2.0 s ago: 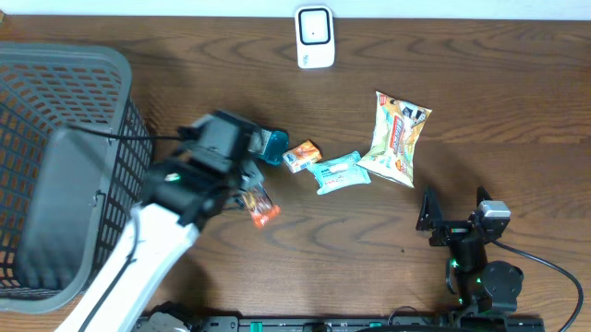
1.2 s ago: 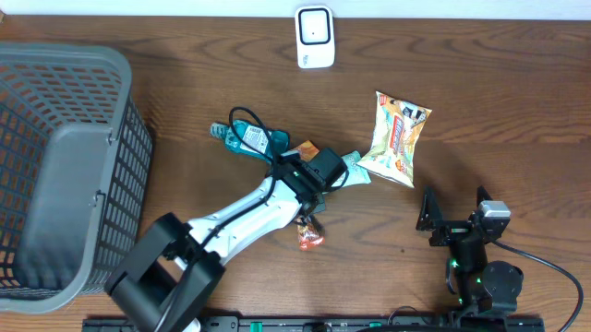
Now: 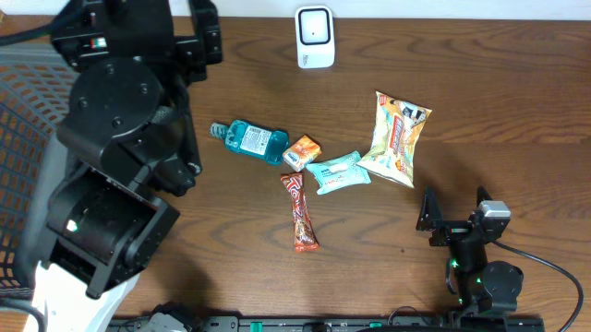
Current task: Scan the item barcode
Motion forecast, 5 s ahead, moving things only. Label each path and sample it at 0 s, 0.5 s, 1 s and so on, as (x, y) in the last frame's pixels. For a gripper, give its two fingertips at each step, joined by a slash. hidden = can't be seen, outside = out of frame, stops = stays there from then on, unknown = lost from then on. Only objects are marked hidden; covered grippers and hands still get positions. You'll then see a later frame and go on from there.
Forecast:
yellow and white snack bag: (396, 139) (396, 139) (396, 139) (396, 139) (396, 139) (396, 139) (396, 139) (404, 138) (376, 134) (306, 126) (285, 116)
robot's left gripper: outside (47, 92)/(136, 81) (25, 175)/(102, 160) (49, 200)/(121, 199) (50, 221)/(120, 223) (22, 225)/(93, 218) (30, 233)/(94, 215) (32, 234)/(93, 215) (34, 235)/(94, 215) (38, 235)/(94, 215) (41, 236)/(94, 215)
robot's right gripper: (428, 187)/(475, 187) (428, 187)/(475, 187) (397, 203)/(424, 194) (375, 236)/(385, 220) (398, 191)/(421, 193) (371, 131)/(413, 136) (370, 136)/(400, 138) (392, 147)/(402, 146) (367, 136)/(368, 136) (297, 135)/(298, 136) (282, 116)/(282, 117)

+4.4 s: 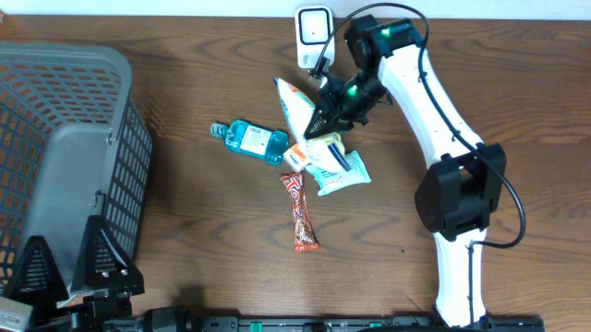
yellow and white snack bag: (311, 129) (284, 115) (285, 121) (299, 128) (345, 125) (384, 117) (360, 118) (330, 81) (314, 48) (300, 35) (301, 10)
robot's left gripper: (38, 235)/(94, 215) (38, 235)/(94, 215) (52, 237)/(91, 216) outside/(29, 220) (101, 175)/(152, 166) (148, 193)/(206, 210) (162, 211)/(218, 231) (174, 204)/(220, 211) (170, 213)/(216, 214) (174, 225)/(218, 225) (179, 243)/(222, 241)
robot's right gripper: (306, 136)/(307, 137) (282, 117)/(283, 118) (282, 116)/(282, 117) (296, 127)/(296, 127) (339, 128)/(340, 128) (383, 120)/(384, 120) (352, 127)/(352, 127) (324, 96)/(324, 96) (309, 63)/(309, 63) (282, 33)/(283, 32) (294, 24)/(294, 24)

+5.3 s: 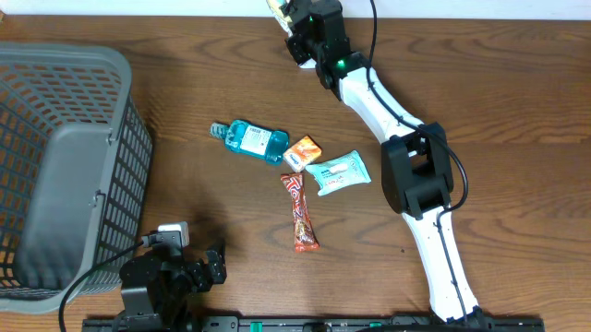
yellow and white snack bag: (297, 11) (406, 45) (515, 79) (580, 100) hidden hidden (587, 149) stops
light teal wipes pack: (339, 172) (339, 172) (339, 172) (339, 172) (339, 172) (339, 172) (339, 172) (335, 174) (338, 182) (344, 191) (344, 195)
robot's right gripper: (292, 23)/(293, 23) (324, 26)/(325, 26) (541, 42)/(541, 42) outside outside (402, 86)/(440, 100) (346, 147)/(381, 171) (340, 167)/(352, 178) (353, 188)/(353, 188) (350, 200)/(350, 200) (352, 212)/(352, 212)

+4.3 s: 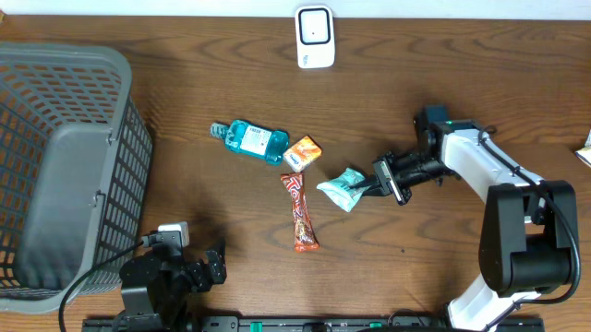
light teal wipes pack: (344, 189) (344, 193) (344, 197) (344, 191) (353, 189) (355, 190) (348, 179) (330, 133) (324, 82) (304, 50) (297, 46)
robot's right gripper: (353, 192)/(353, 192) (352, 212)/(352, 212) (351, 210)/(351, 210) (348, 199)/(348, 199) (358, 196)/(358, 196) (359, 198)/(359, 198) (358, 188)/(358, 188) (330, 129)/(330, 129) (333, 74)/(333, 74) (312, 38)/(312, 38) (307, 44)/(307, 44)

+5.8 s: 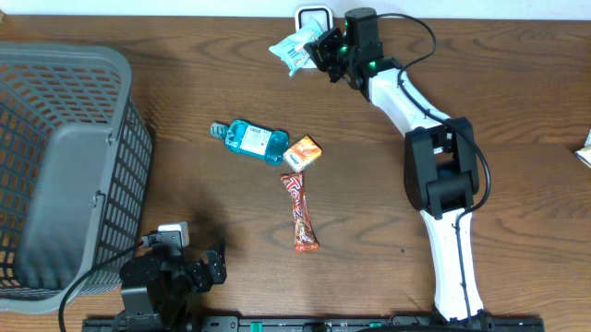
yellow and white snack bag: (587, 149) (587, 149) (587, 149) (587, 149) (587, 149) hidden (580, 125) hidden (580, 125) stops
light teal wipes pack: (296, 48) (284, 54) (295, 29) (398, 60) (501, 91) hidden (574, 178) hidden (574, 178) stops
robot's right gripper: (306, 48)/(306, 48) (294, 54)/(294, 54) (308, 26)/(308, 26) (322, 61)/(322, 61) (505, 70)/(505, 70) (589, 157)/(589, 157) outside (462, 55)/(490, 87) (318, 126)/(346, 105) (295, 138)/(317, 118) (291, 150)/(310, 135)

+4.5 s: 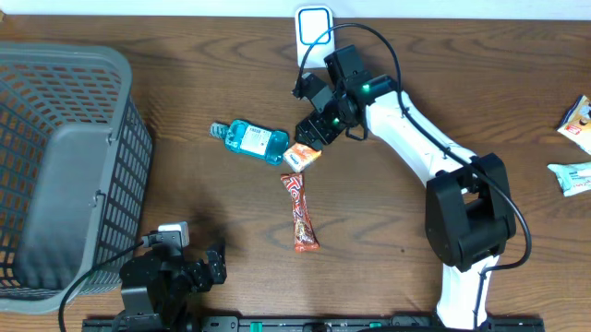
red candy bar: (300, 212) (300, 212) (301, 218) (302, 229) stops
small orange and white packet: (302, 153) (302, 154) (302, 160) (331, 163) (342, 188) (342, 227) (344, 261) (328, 240) (309, 140) (304, 87) (304, 50)
robot's right gripper: (295, 138)/(317, 118) (291, 150)/(310, 135) (306, 154)/(306, 154) (342, 150)/(342, 150) (349, 157)/(349, 157) (335, 201)/(335, 201) (353, 261)/(353, 261) (337, 244)/(337, 244) (313, 127)/(313, 127) (317, 43)/(317, 43) (324, 10)/(324, 10)

